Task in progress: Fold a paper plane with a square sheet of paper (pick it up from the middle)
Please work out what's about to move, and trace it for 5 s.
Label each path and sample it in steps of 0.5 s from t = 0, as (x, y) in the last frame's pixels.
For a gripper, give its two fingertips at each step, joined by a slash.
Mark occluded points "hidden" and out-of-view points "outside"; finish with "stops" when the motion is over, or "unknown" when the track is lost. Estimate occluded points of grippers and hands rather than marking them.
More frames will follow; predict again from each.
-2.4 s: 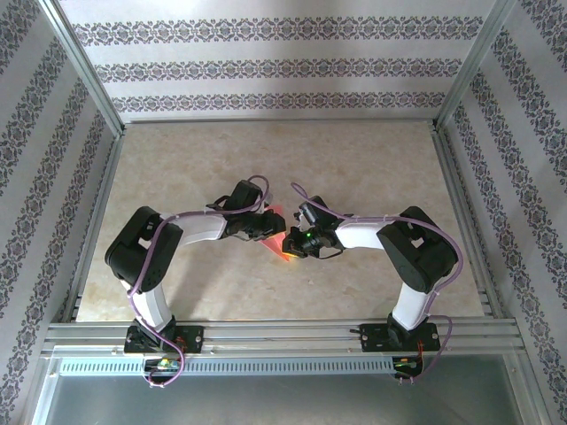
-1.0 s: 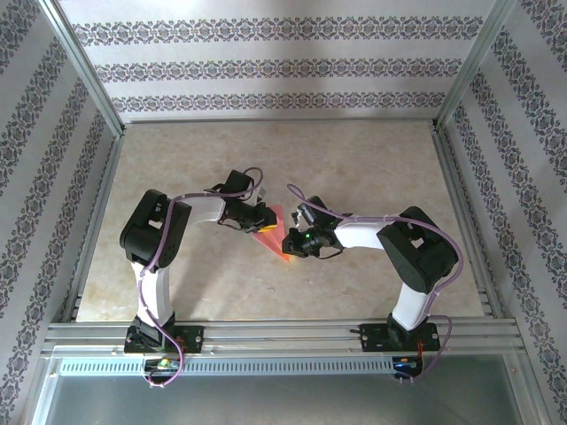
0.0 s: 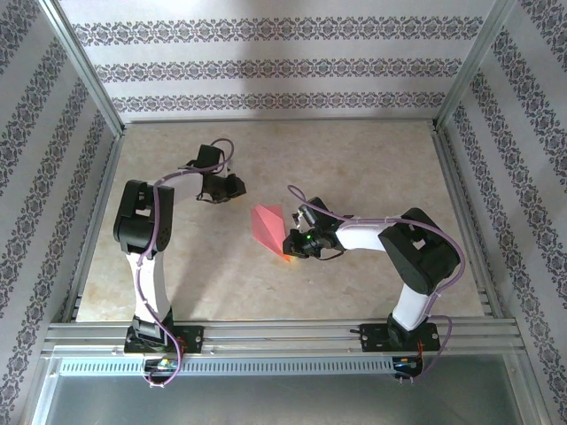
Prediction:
robot's left gripper: (240, 195)/(245, 193) (266, 217)/(271, 215) (267, 225)/(270, 224) (267, 225)/(270, 223) (267, 225)/(269, 223) (266, 225)/(268, 224) (266, 225)/(268, 224) (266, 222)/(270, 221) (255, 216)/(265, 209) (254, 228)/(263, 218) (255, 226)/(264, 216)
robot's right gripper: (285, 254)/(287, 254) (287, 256)/(289, 256) (289, 256)/(292, 257) (282, 236)/(284, 236) (279, 241)/(279, 242) (283, 247)/(284, 248) (292, 260)/(293, 260) (295, 260)/(298, 260) (289, 226)/(299, 228) (277, 223)/(284, 224) (279, 218)/(280, 218)

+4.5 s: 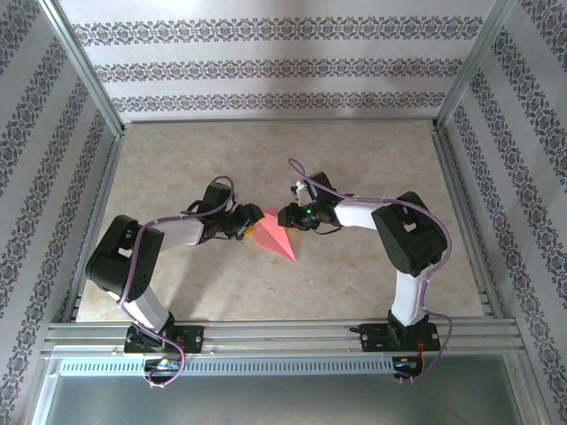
pink folded paper: (270, 232) (271, 230) (274, 212) (276, 200) (276, 196) (273, 193) (253, 195) (239, 205) (245, 215) (254, 220) (261, 223)
robot's left gripper: (254, 228)/(263, 218) (255, 226)/(264, 216) (266, 208)/(273, 198) (277, 204)/(281, 196) (279, 199)/(281, 195) (280, 197)/(281, 196) (259, 191)/(261, 190) (241, 209)/(244, 210) (248, 218)/(251, 221) (251, 223)/(256, 227) (289, 226)/(302, 229)
robot's right gripper: (278, 223)/(284, 224) (279, 218)/(280, 218) (286, 192)/(287, 193) (286, 187)/(287, 187) (285, 185)/(285, 186) (300, 182)/(303, 189) (329, 189)/(340, 197) (346, 195)/(366, 204) (347, 199)/(367, 207) stops

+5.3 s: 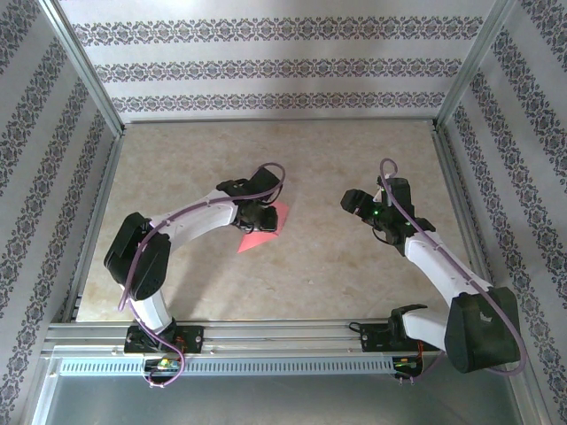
pink folded paper: (264, 224) (263, 225) (264, 227) (278, 230) (289, 233) (290, 233) (290, 233) (290, 232) (291, 231) (293, 228) (315, 222)
robot's left gripper: (265, 226)/(272, 227) (249, 231)/(252, 231) (249, 234)/(249, 234) (267, 238)/(267, 238) (277, 241)/(277, 241) (277, 241)/(278, 241) (277, 241)/(278, 241) (277, 241)/(278, 241) (277, 241)/(278, 241) (270, 235)/(282, 233) (279, 230)/(299, 236)
robot's right gripper: (346, 198)/(364, 209) (343, 201)/(361, 212) (339, 202)/(356, 213) (321, 212)/(336, 222) (309, 230)/(318, 241) (303, 238)/(307, 245) (302, 238)/(306, 243) (300, 235)/(303, 240) (296, 237)/(298, 241) (301, 233)/(301, 233) (320, 227)/(320, 228)

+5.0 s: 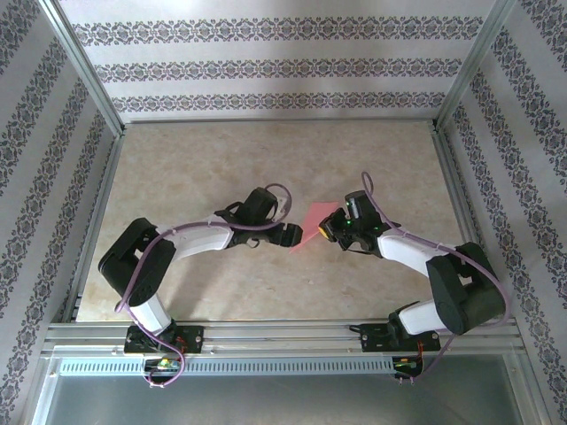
robot's left gripper: (279, 230)/(299, 236) (298, 230)/(309, 245) (303, 240)/(311, 253) (305, 241)/(308, 247) (306, 244)/(308, 248) (307, 245)/(309, 250) (306, 243)/(310, 251) (308, 243)/(311, 250) (309, 245)/(311, 249) (307, 246)/(309, 249) (301, 241)/(303, 242)
robot's right gripper: (320, 227)/(320, 228) (324, 230)/(324, 230) (324, 230)/(324, 231) (322, 230)/(324, 235) (322, 235)/(326, 241) (323, 232)/(326, 236) (324, 234)/(324, 235) (322, 234)/(323, 235) (321, 231)/(325, 239) (329, 219)/(338, 234) (333, 215)/(343, 232)

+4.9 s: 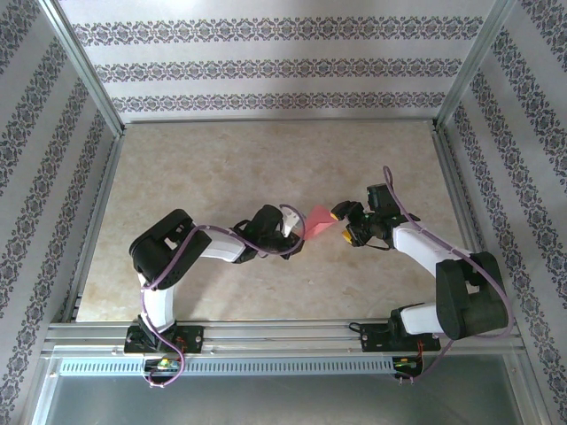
robot's right gripper: (333, 215)/(342, 232) (332, 215)/(342, 231) (322, 218)/(332, 231) (310, 221)/(316, 226) (302, 221)/(306, 224) (298, 222)/(302, 225) (298, 220)/(302, 223) (299, 223)/(303, 226) stops

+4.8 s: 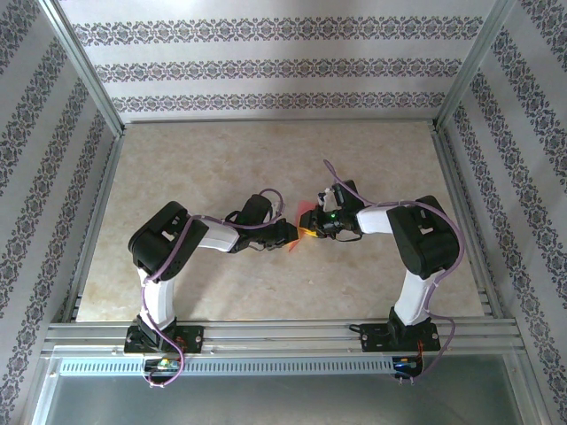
robot's left gripper: (296, 238)/(299, 237) (292, 241)/(294, 240) (290, 242)/(293, 241) (288, 246)/(293, 244) (296, 236)/(299, 235) (299, 242)/(301, 241) (297, 244)/(298, 243) stops

